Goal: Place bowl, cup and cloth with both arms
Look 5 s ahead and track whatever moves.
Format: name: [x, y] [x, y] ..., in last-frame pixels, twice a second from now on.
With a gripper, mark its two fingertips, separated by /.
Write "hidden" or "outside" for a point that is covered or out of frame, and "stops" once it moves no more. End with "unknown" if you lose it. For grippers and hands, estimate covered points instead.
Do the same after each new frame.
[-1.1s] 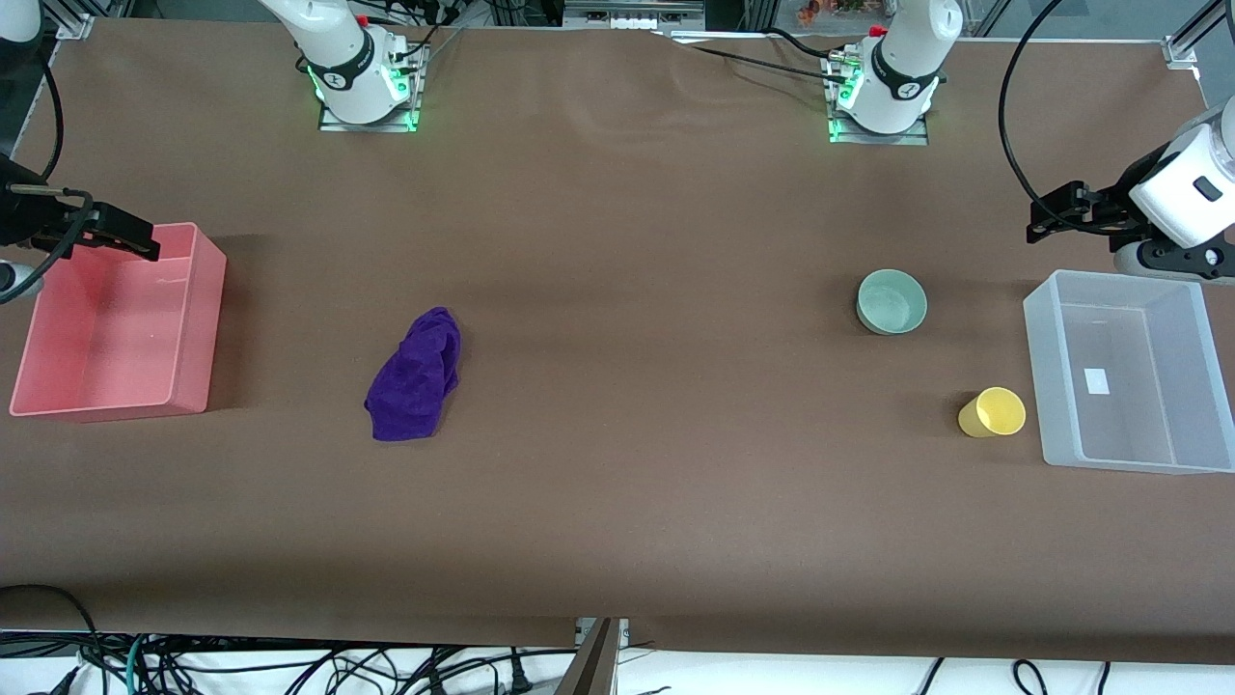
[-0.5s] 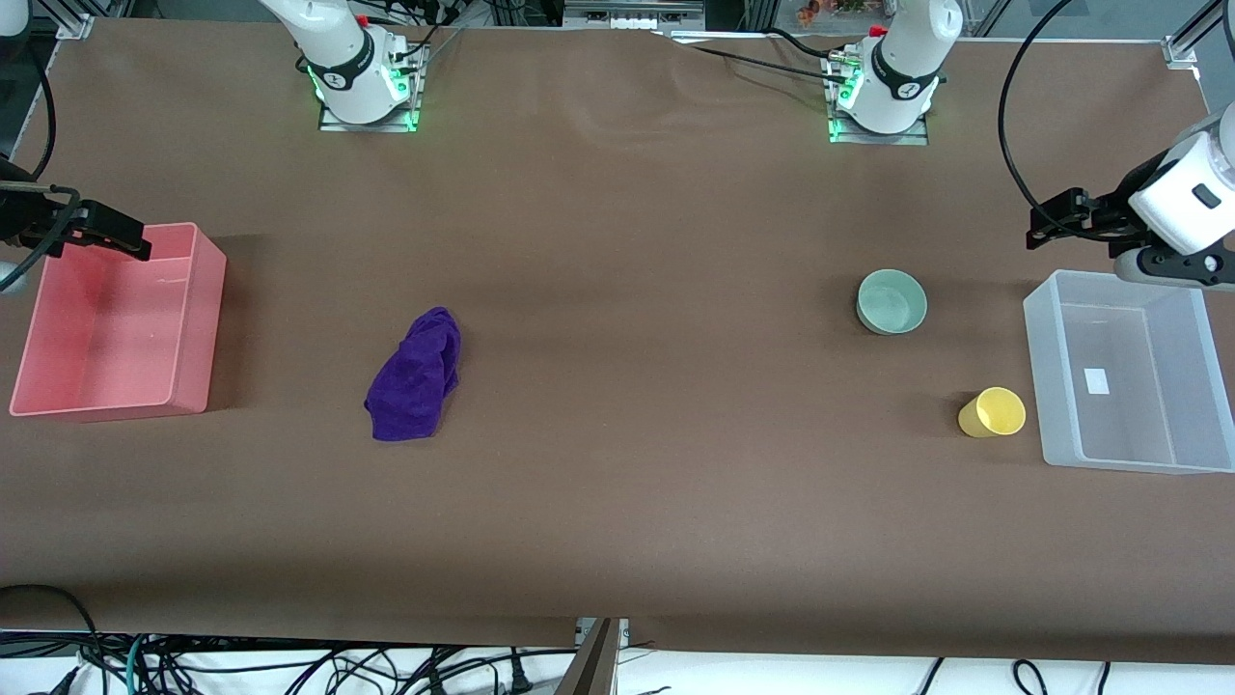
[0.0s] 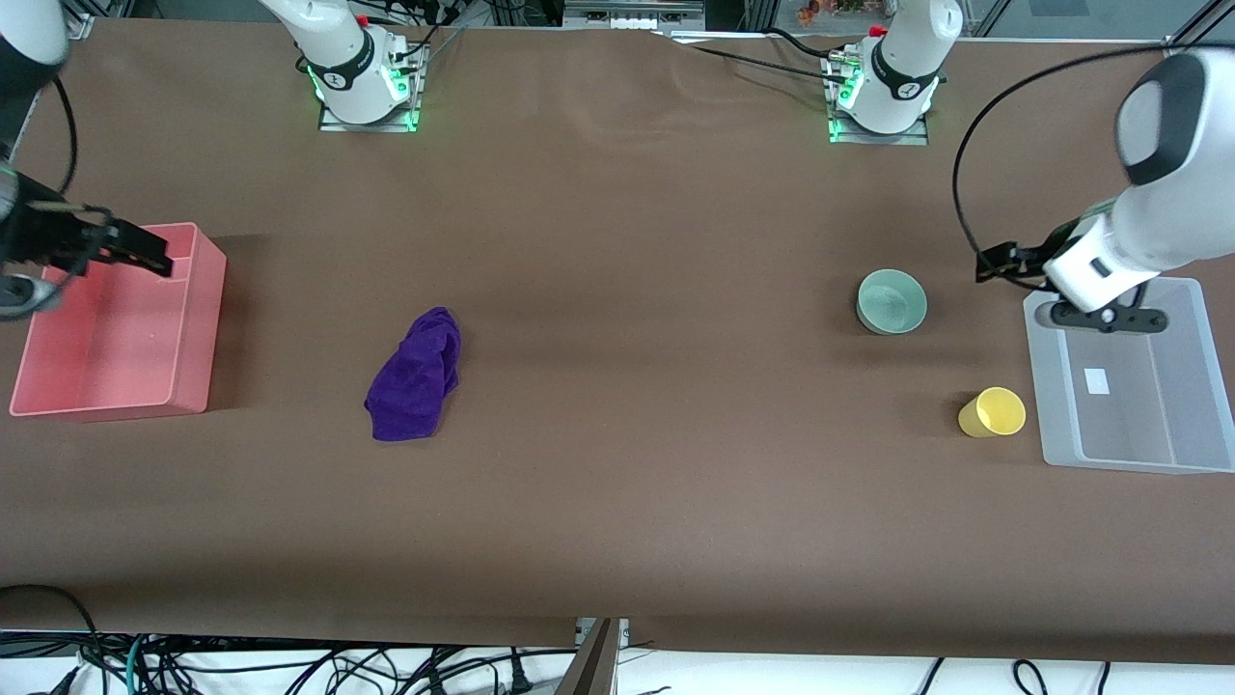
purple cloth: [413, 376] [413, 376] [413, 376] [413, 376] [415, 376] [378, 367] [256, 322] [133, 278] [143, 306] [145, 319] [145, 319]
green bowl: [892, 301] [892, 301] [892, 301] [895, 303] [925, 306] [1060, 303] [1081, 331] [1101, 360] stops
robot's left gripper: [981, 274]/[1045, 280] [933, 301]/[987, 308] [909, 307]/[949, 320] [919, 316]/[923, 318] [949, 320]/[950, 321] [1100, 321]/[1102, 322] [1147, 364]/[1149, 365] [1135, 367]/[1151, 376] [1125, 369]/[1187, 404] [1022, 396]/[1072, 436] [997, 419]/[1024, 442]
robot's right gripper: [87, 268]/[165, 269] [227, 343]/[290, 338] [345, 361]/[397, 365] [399, 367]/[445, 374] [420, 373]/[438, 375] [363, 366]/[369, 366] [134, 289]/[140, 287] [109, 272]/[114, 271] [144, 299]/[149, 298] [86, 321]/[122, 313] [72, 334]/[138, 317]

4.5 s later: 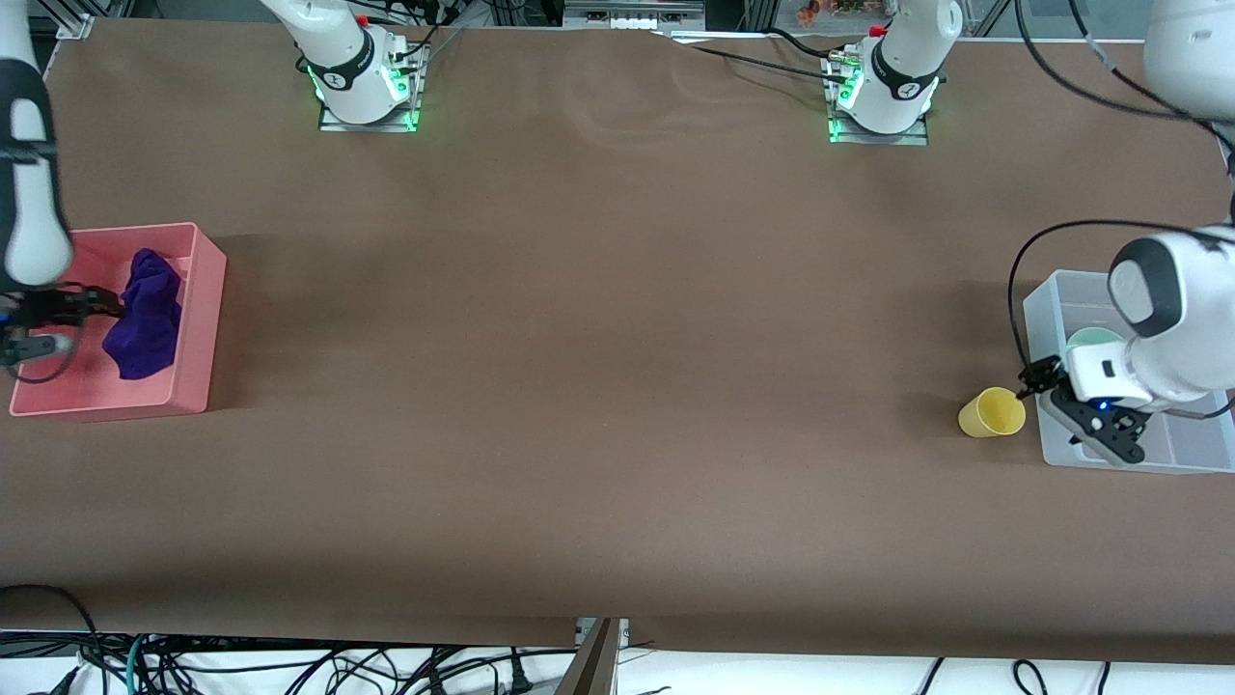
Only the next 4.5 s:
yellow cup: [992, 411] [1007, 397] [1022, 383] [1070, 362] [1134, 347] [1116, 357] stops
robot's left gripper: [1022, 396]/[1072, 436] [997, 419]/[1024, 442] [1018, 430]/[1019, 431] [1100, 374]/[1102, 375] [1174, 368]/[1175, 369] [1132, 368]/[1140, 375] [1131, 362]/[1178, 394] [1061, 334]/[1119, 350] [982, 270]/[1050, 272] [1030, 228]/[1105, 224]
robot's right gripper: [86, 321]/[122, 313] [72, 334]/[138, 317] [171, 311]/[241, 306] [79, 271]/[156, 273] [65, 237]/[144, 238] stops

